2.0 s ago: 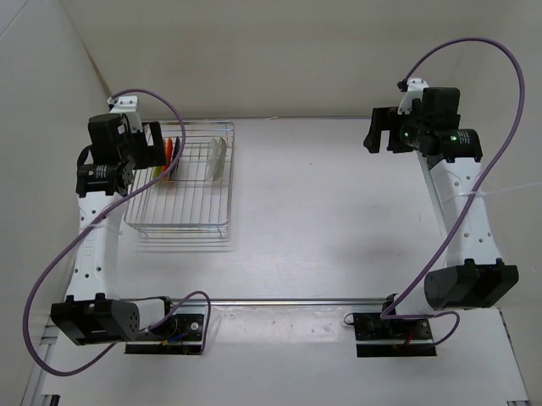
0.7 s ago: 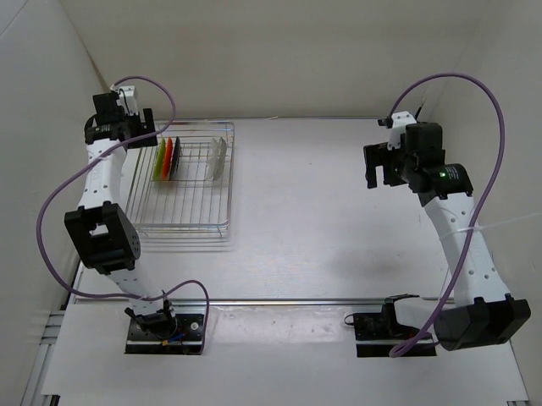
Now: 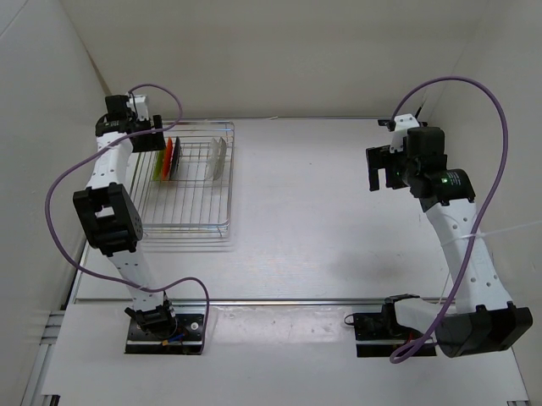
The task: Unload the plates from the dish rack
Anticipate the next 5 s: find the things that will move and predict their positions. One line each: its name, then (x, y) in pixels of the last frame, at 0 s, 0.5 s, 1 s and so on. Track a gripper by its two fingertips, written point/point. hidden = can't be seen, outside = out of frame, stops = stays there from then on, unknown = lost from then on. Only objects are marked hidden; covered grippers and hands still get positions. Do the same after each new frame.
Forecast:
lime green plate: (158, 159) (158, 159) (158, 158) (158, 157) (147, 141) (217, 125) (278, 169) (314, 168) (320, 164) (317, 166) (337, 160)
robot's left gripper: (143, 150)/(166, 147) (144, 151)/(163, 149) (153, 153)/(159, 152) (159, 151)/(161, 151) (157, 133)/(159, 133) (226, 129)/(227, 130) (281, 193)/(281, 194) (315, 193)/(315, 195) (321, 189)/(321, 191) (317, 185)/(315, 191) (294, 166)/(293, 195)
robot's right gripper: (371, 177)/(404, 171) (372, 177)/(405, 170) (372, 177)/(405, 170) (372, 177)/(405, 170) (372, 177)/(406, 170) (363, 167)/(395, 159) (346, 149)/(367, 142) (334, 153)/(349, 148) (336, 155)/(339, 154) (338, 152)/(338, 152) (357, 149)/(357, 149)

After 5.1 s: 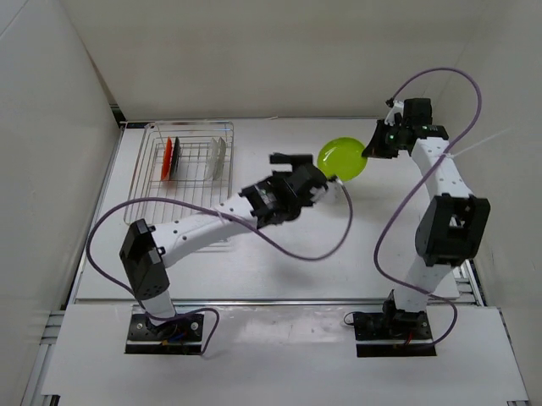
lime green plate: (342, 159) (350, 169) (344, 167) (338, 170) stops
orange plate: (167, 159) hidden (167, 159) (167, 159) (167, 159) (167, 159) (167, 159) (166, 159) (165, 157) (168, 140) (225, 136)
robot's left gripper: (276, 154)/(279, 184) (185, 124)/(212, 140) (173, 149)/(200, 154) (156, 151)/(183, 152) (148, 154)/(171, 152) (150, 153)/(172, 150) (152, 153)/(169, 151) (158, 155)/(166, 154) (166, 153)/(168, 153) (173, 136)/(174, 136) (235, 163)/(236, 164)
robot's right gripper: (364, 154)/(364, 154) (371, 165)/(371, 165) (360, 169)/(364, 170) (355, 164)/(376, 169) (365, 147)/(388, 151) (359, 154)/(381, 158) (358, 154)/(379, 158) (358, 155)/(379, 159) (358, 157)/(379, 161) (358, 156)/(379, 160) (354, 133)/(375, 134)

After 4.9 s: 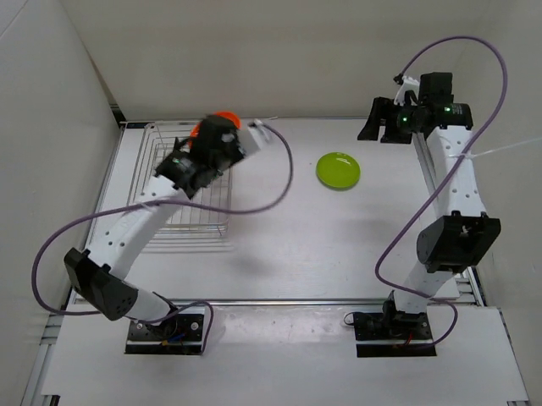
orange plate: (215, 133) (285, 155) (300, 156) (301, 160) (338, 150) (344, 162) (345, 164) (339, 167) stops
robot's left gripper: (223, 149)/(224, 150) (286, 180)/(286, 181) (301, 181)/(300, 182) (302, 178)/(300, 186) (249, 144)/(253, 171) (156, 119)/(184, 136) (161, 146)/(190, 157) (158, 151)/(188, 162) (157, 156)/(187, 163) (153, 144)/(180, 145) (166, 147)/(181, 148)
robot's right gripper: (358, 137)/(379, 140) (314, 148)/(332, 142) (317, 152)/(327, 149) (322, 149)/(322, 149) (362, 142)/(362, 142) (366, 156)/(366, 156) (366, 158)/(366, 158) (359, 160)/(361, 160) (354, 163)/(368, 164) (361, 155)/(384, 154) (354, 165)/(376, 162)

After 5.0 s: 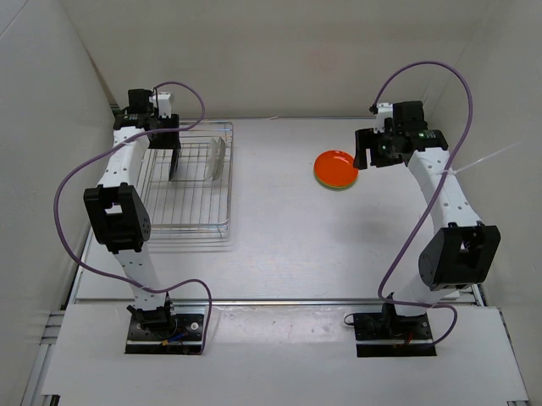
black plate: (174, 159) (174, 159) (177, 155) (189, 135) (248, 141) (296, 148) (311, 149) (316, 153) (337, 146) (342, 150) (340, 161)
robot's left gripper: (166, 147)/(181, 147) (171, 152)/(178, 152) (179, 152)/(180, 152) (197, 138)/(198, 139) (242, 164)/(242, 165) (308, 175)/(307, 176) (317, 176)/(317, 178) (321, 163)/(318, 190) (277, 164)/(276, 195) (148, 128)/(177, 143) (141, 137)/(173, 146)
robot's right gripper: (354, 165)/(377, 162) (355, 165)/(377, 161) (355, 165)/(377, 162) (357, 160)/(380, 157) (329, 148)/(349, 138) (325, 147)/(342, 137) (334, 144)/(334, 144) (335, 147)/(335, 147) (363, 139)/(363, 139) (362, 149)/(362, 149) (361, 157)/(361, 157)

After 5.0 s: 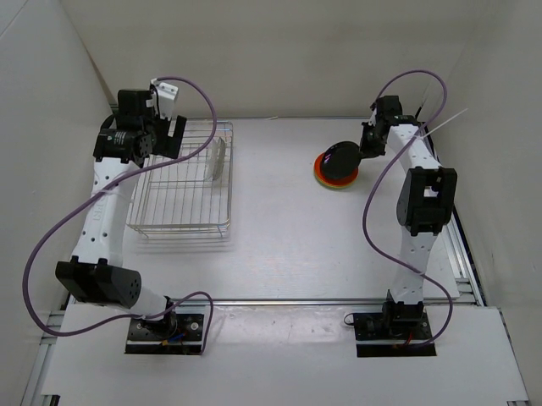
clear textured plate: (211, 159) (211, 159) (211, 159) (211, 159) (211, 159) (211, 159) (211, 159) (210, 157) (196, 129) (256, 157) (303, 158)
robot's left gripper: (141, 137)/(173, 146) (150, 152)/(180, 160) (174, 153)/(201, 159) (189, 152)/(210, 152) (197, 152)/(216, 150) (205, 155)/(216, 154) (214, 154)/(215, 154) (214, 153)/(215, 153) (201, 124)/(201, 124) (268, 179)/(268, 179) (310, 187)/(310, 187)
robot's right gripper: (361, 157)/(361, 157) (354, 157)/(365, 159) (352, 151)/(374, 154) (345, 157)/(367, 156) (344, 158)/(365, 157) (345, 158)/(367, 156) (345, 159)/(367, 157) (344, 160)/(365, 158) (345, 159)/(366, 157) (336, 151)/(358, 147) (330, 153)/(351, 152)

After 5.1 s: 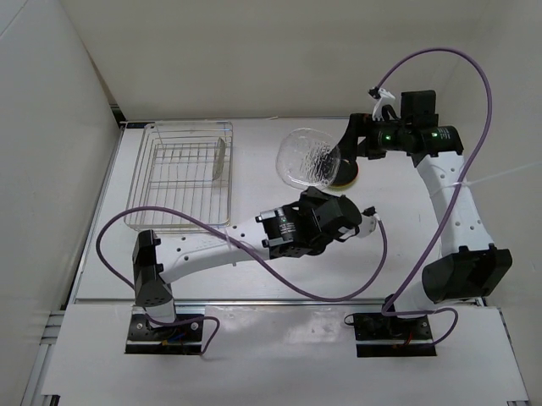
clear textured plate: (308, 158) (311, 165) (317, 165) (323, 161) (324, 154) (313, 150) (275, 154) (277, 171) stops
robot's left gripper: (312, 188)/(312, 188) (312, 196)/(312, 196) (323, 189)/(323, 189) (328, 188)/(328, 188) (316, 166)/(319, 196) (229, 146)/(245, 173) (148, 140)/(179, 154) (157, 151)/(185, 162) (161, 152)/(189, 163) (165, 161)/(191, 171) (168, 170)/(195, 177)
robot's right gripper: (330, 153)/(350, 152) (342, 143)/(364, 142) (338, 154)/(355, 153) (344, 156)/(344, 156) (347, 153)/(347, 153) (338, 150)/(338, 150) (289, 150)/(289, 150) (294, 165)/(294, 165) (295, 166)/(296, 166) (292, 165)/(298, 166) (292, 162)/(309, 161)

